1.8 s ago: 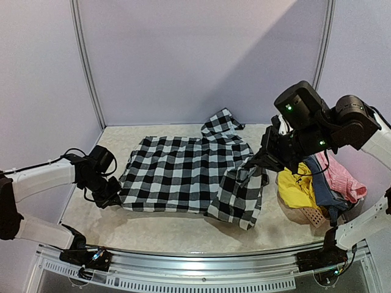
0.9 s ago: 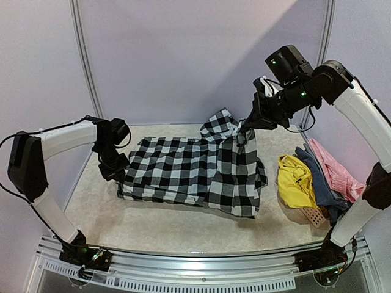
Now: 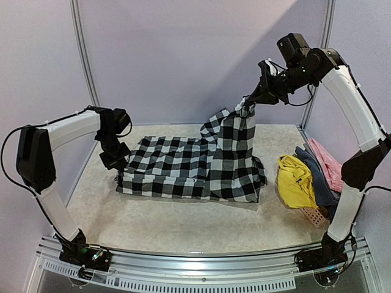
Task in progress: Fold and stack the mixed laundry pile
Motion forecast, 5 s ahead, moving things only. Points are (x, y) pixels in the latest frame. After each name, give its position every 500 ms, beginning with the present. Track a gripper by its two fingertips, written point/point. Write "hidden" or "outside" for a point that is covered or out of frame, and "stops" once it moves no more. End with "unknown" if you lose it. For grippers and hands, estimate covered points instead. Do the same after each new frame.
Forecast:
robot's left gripper: (122, 171)/(122, 171) (122, 167)/(122, 167) (125, 164)/(125, 164) (126, 167)/(126, 167) (113, 158)/(132, 151) (105, 158)/(126, 152) (106, 153)/(126, 146) (108, 154)/(126, 148) (103, 158)/(121, 153) (103, 172)/(121, 166) (108, 182)/(123, 173)
robot's right gripper: (250, 100)/(251, 101) (248, 98)/(248, 98) (253, 93)/(253, 93) (248, 107)/(248, 108) (240, 107)/(241, 107) (213, 119)/(213, 119) (192, 130)/(193, 131) (181, 130)/(182, 131) (149, 159)/(149, 159) (142, 153)/(148, 168) (150, 133)/(165, 145)

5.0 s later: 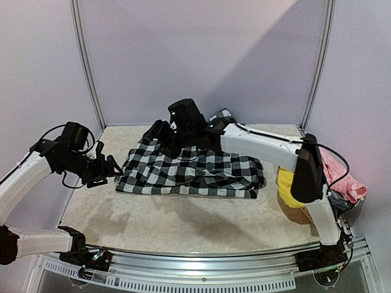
robot's left gripper: (108, 181)/(123, 173) (114, 180)/(129, 172) (116, 182)/(130, 174) (118, 185)/(132, 177) (126, 181)/(139, 172) (142, 169)/(154, 160) (153, 167)/(162, 157) (158, 171)/(158, 170) (166, 144)/(166, 144) (152, 145)/(153, 145) (118, 155)/(132, 147)
robot's right gripper: (146, 135)/(160, 148) (195, 134)/(208, 137) (191, 170)/(199, 170) (191, 191)/(198, 190) (195, 197)/(202, 196) (195, 194)/(202, 192) (197, 193)/(204, 191) (202, 193)/(209, 191) (213, 180)/(220, 178) (226, 166)/(233, 166) (226, 166)/(232, 166)

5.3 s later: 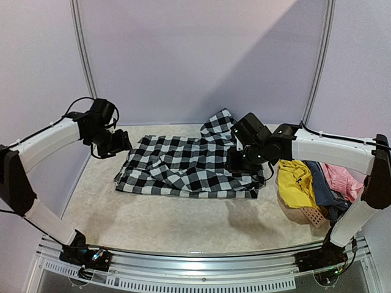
robot's left gripper: (116, 154)/(132, 148) (135, 159)/(151, 159) (155, 160)/(168, 161) (166, 165)/(166, 166) (160, 123)/(161, 123) (119, 168)/(135, 163) (137, 154)/(148, 153) (157, 171)/(165, 171) (137, 188)/(145, 188) (126, 179)/(138, 179) (130, 177)/(141, 175)
robot's right gripper: (226, 167)/(233, 167) (227, 168)/(234, 169) (230, 172)/(237, 173) (233, 176)/(239, 176) (233, 176)/(240, 176) (227, 173)/(234, 173) (224, 172)/(230, 172) (224, 173)/(231, 173) (227, 178)/(234, 178) (226, 177)/(232, 177) (232, 178)/(238, 178)

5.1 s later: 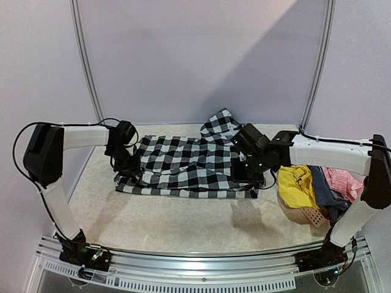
black and white checkered shirt: (196, 164) (196, 164) (196, 164) (196, 164) (196, 164) (196, 164) (196, 166) (196, 169) (196, 171) (196, 174) (196, 176)
robot's left gripper: (132, 176)/(140, 175) (133, 167)/(133, 167) (123, 173)/(134, 172) (114, 163)/(132, 162) (125, 166)/(141, 163) (130, 178)/(145, 176) (130, 183)/(144, 182) (129, 187)/(143, 185) (127, 194)/(142, 193) (125, 205)/(140, 204) (116, 191)/(133, 191)
robot's right gripper: (232, 178)/(238, 179) (232, 177)/(238, 178) (230, 173)/(236, 174) (223, 165)/(229, 165) (211, 168)/(216, 168) (214, 179)/(219, 180) (218, 188)/(224, 189) (222, 191)/(227, 191) (227, 197)/(231, 198) (236, 208)/(241, 209) (238, 196)/(245, 196)

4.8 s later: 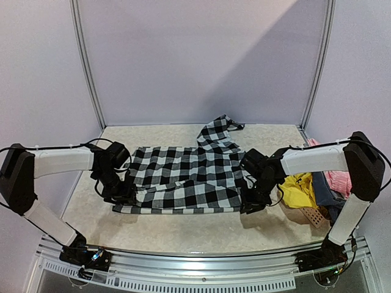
black and white checkered shirt: (196, 176) (196, 176) (196, 176) (196, 176) (196, 176) (196, 176) (196, 175) (196, 168) (196, 171) (197, 173) (198, 176)
robot's left gripper: (120, 203)/(136, 203) (110, 172)/(130, 171) (119, 146)/(138, 144) (131, 143)/(144, 141) (139, 148)/(148, 145) (144, 148)/(146, 148) (145, 147)/(145, 147) (141, 137)/(141, 137) (139, 143)/(139, 143) (137, 144)/(137, 144) (134, 166)/(139, 165)
robot's right gripper: (241, 211)/(247, 212) (232, 166)/(240, 166) (236, 135)/(244, 137) (241, 133)/(249, 136) (237, 144)/(244, 148) (236, 147)/(238, 149) (237, 143)/(237, 143) (240, 129)/(240, 129) (242, 137)/(242, 137) (246, 139)/(246, 139) (245, 153)/(249, 154)

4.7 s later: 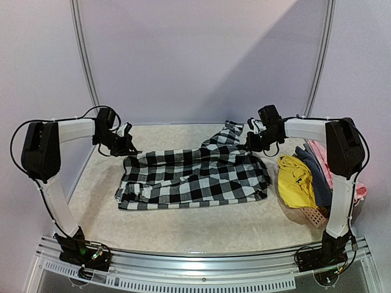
black and white checkered shirt: (197, 175) (199, 178) (199, 178) (199, 178) (199, 178) (199, 176) (200, 172) (198, 178) (196, 181) stops
robot's left gripper: (137, 153)/(137, 153) (129, 160)/(138, 157) (131, 146)/(142, 142) (131, 152)/(142, 147) (130, 153)/(140, 149) (130, 153)/(139, 150) (130, 157)/(138, 155) (134, 160)/(141, 158) (141, 163)/(149, 163) (142, 169)/(150, 169) (154, 171)/(161, 171)
robot's right gripper: (246, 148)/(246, 148) (242, 149)/(249, 151) (231, 122)/(242, 127) (233, 130)/(242, 137) (227, 131)/(231, 136) (227, 120)/(227, 120) (228, 104)/(228, 104) (232, 120)/(232, 120) (227, 156)/(227, 156) (240, 197)/(244, 196) (245, 176)/(256, 177)

